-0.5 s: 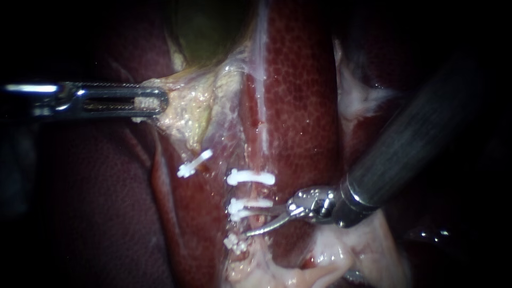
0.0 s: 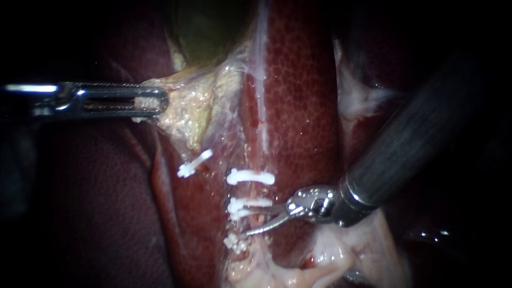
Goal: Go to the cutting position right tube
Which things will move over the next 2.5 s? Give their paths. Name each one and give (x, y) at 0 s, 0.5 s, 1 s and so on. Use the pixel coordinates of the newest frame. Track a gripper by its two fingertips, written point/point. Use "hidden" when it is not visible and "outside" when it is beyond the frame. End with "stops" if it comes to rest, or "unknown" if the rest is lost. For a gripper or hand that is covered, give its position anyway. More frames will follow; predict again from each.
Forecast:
pair of white surgical clips: (250, 208) (259, 214) (262, 214) (260, 214) (257, 218) (254, 222)
right gripper: (241, 235)/(242, 208) (265, 225)/(261, 198) (273, 214)/(267, 186) (254, 217)/(259, 191) (240, 223)/(250, 199) (238, 229)/(246, 205)

